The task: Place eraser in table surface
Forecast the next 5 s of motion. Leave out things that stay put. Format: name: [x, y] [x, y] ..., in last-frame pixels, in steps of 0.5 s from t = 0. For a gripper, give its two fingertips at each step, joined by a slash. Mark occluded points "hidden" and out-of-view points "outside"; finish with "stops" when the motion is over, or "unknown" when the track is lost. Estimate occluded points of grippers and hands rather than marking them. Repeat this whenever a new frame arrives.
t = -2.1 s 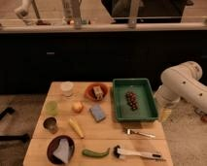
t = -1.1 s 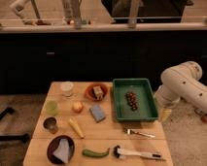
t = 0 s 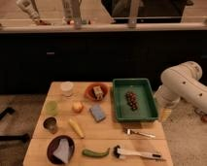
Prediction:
robot's right gripper: [160, 121]/[154, 98] [158, 120]/[153, 97] [138, 116]/[139, 95] [132, 114]/[138, 94] [128, 113]/[134, 93] [109, 111]/[119, 92] [101, 103]/[116, 92] [101, 103]/[115, 92] [99, 104]/[114, 93] [93, 105]/[109, 93] [87, 104]/[104, 93]

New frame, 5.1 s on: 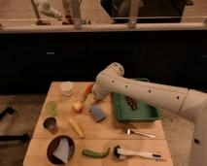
robot's right gripper: [86, 104]/[103, 93] [84, 101]/[101, 92] [82, 95]/[99, 87] [83, 93]/[100, 85] [84, 94]/[100, 86] [85, 93]/[101, 86] [87, 94]/[103, 87] [88, 94]/[105, 88] [91, 95]/[104, 90] [95, 92]/[99, 91] [94, 89]/[97, 88]

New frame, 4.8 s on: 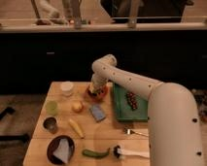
whiteboard eraser: [96, 90] [94, 88] [93, 93] [95, 100] [96, 105] [96, 107] [98, 109] [98, 110] [98, 110] [98, 111] [99, 112]
robot's right gripper: [94, 90]/[97, 89] [93, 89]/[96, 87] [92, 92]/[96, 90] [95, 98]/[98, 96] [98, 105]/[101, 102] [98, 106]/[100, 102] [100, 108]/[102, 105] [100, 109]/[102, 106] [100, 109]/[102, 106] [100, 109]/[102, 106] [102, 110]/[104, 107]

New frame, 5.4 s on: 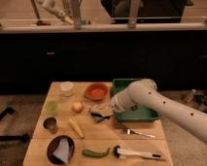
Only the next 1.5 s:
whiteboard eraser: [100, 113] [98, 118] [96, 124] [99, 128]
robot's right gripper: [103, 111]/[105, 108] [101, 116]/[103, 113] [99, 123]/[100, 119] [101, 126]/[103, 122]

